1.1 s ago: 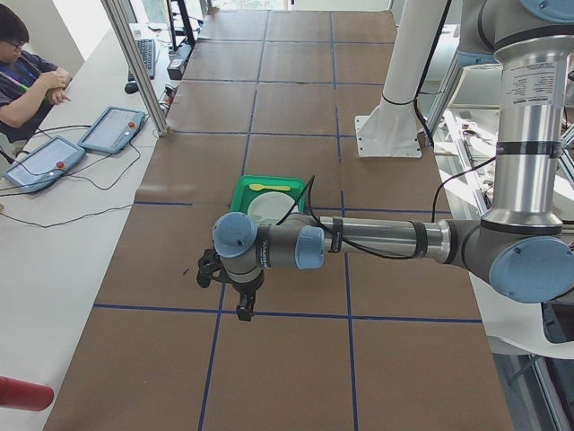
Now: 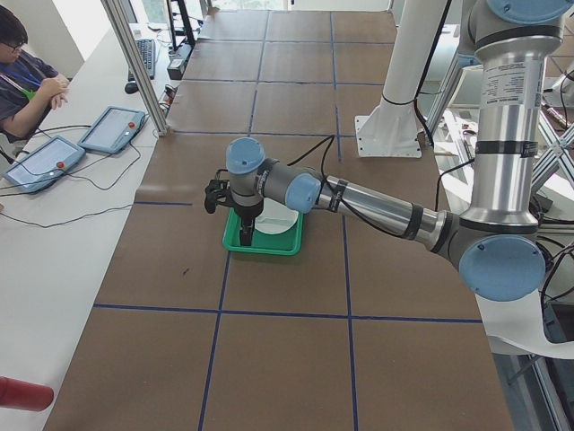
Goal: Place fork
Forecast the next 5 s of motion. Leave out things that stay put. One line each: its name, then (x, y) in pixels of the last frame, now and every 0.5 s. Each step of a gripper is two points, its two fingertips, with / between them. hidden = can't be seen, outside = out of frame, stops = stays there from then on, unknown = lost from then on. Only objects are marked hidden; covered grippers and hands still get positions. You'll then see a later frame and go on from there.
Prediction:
black robot gripper: (245, 246)/(247, 241) (248, 233)/(250, 228) (251, 220)/(253, 216) (255, 216)/(257, 211) (259, 220)/(261, 216) (264, 224)/(265, 220) (265, 224)/(266, 220) (266, 223)/(267, 220) (266, 219)/(267, 216) (266, 214)/(267, 211) (263, 224)/(264, 222)

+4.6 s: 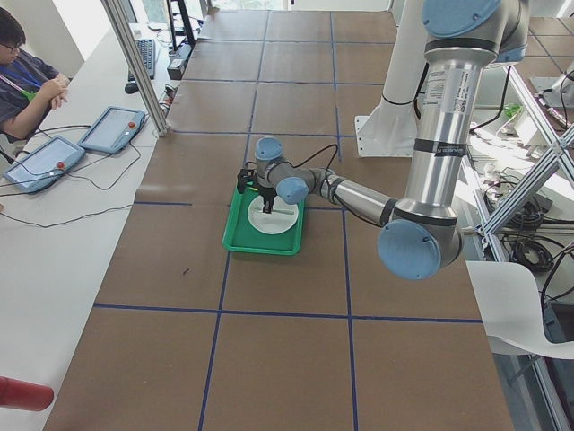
pale green plastic fork: (274, 211) (268, 225) (267, 234) (267, 238) (267, 243) (267, 243) (267, 243) (267, 243) hidden hidden hidden
black robot gripper: (266, 213)/(267, 210) (262, 227)/(263, 224) (259, 235)/(260, 232) (257, 239)/(258, 235) (255, 243)/(257, 238) (235, 248)/(238, 243) (217, 261)/(221, 255) (226, 308)/(229, 302) (238, 318)/(240, 311) (249, 327)/(251, 321) (253, 331)/(255, 325)

